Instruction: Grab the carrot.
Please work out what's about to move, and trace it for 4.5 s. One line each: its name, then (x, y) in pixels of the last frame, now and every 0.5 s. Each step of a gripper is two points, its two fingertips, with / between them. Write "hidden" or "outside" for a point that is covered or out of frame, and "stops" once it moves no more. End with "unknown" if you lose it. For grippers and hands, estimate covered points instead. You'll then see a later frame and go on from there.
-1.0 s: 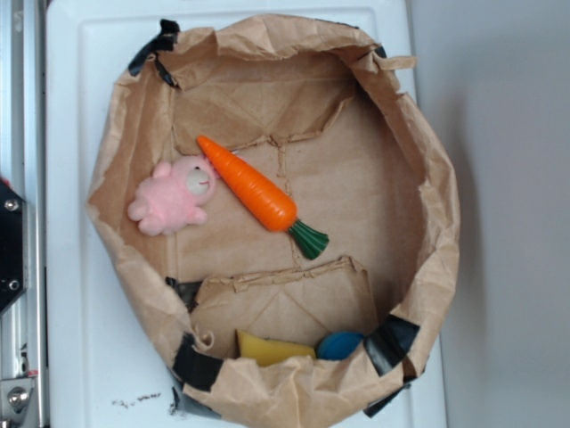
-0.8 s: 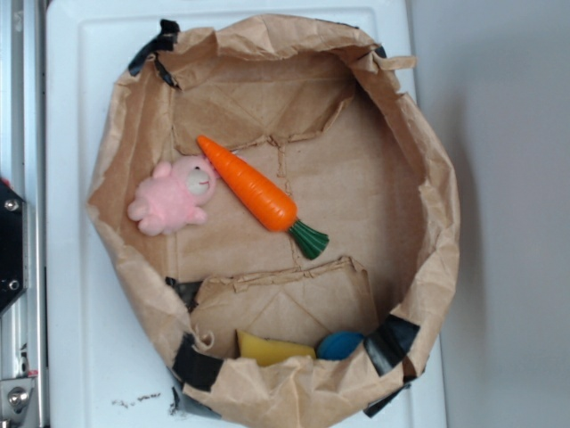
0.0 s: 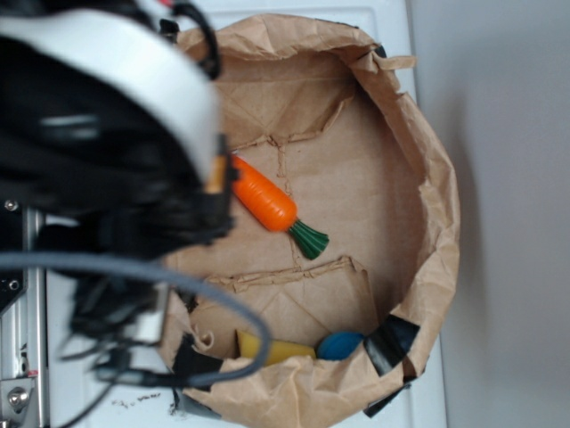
orange toy carrot: (263, 198) (263, 198) (263, 198) (262, 198) (248, 205) (222, 218) (228, 204) (233, 210) (241, 215) (263, 215)
pink plush bunny: hidden hidden (173, 195) (173, 195) (161, 201) (137, 214) (130, 218) (141, 224) (157, 233) (172, 239)
black robot gripper: (169, 152)/(156, 267) (193, 148)/(177, 266) (242, 160)/(219, 263) (263, 158)/(244, 243) (236, 165)/(220, 235) (187, 169)/(173, 232) (180, 159)/(167, 223) (200, 177)/(187, 213) (219, 186)/(206, 223) (254, 190)/(242, 230)

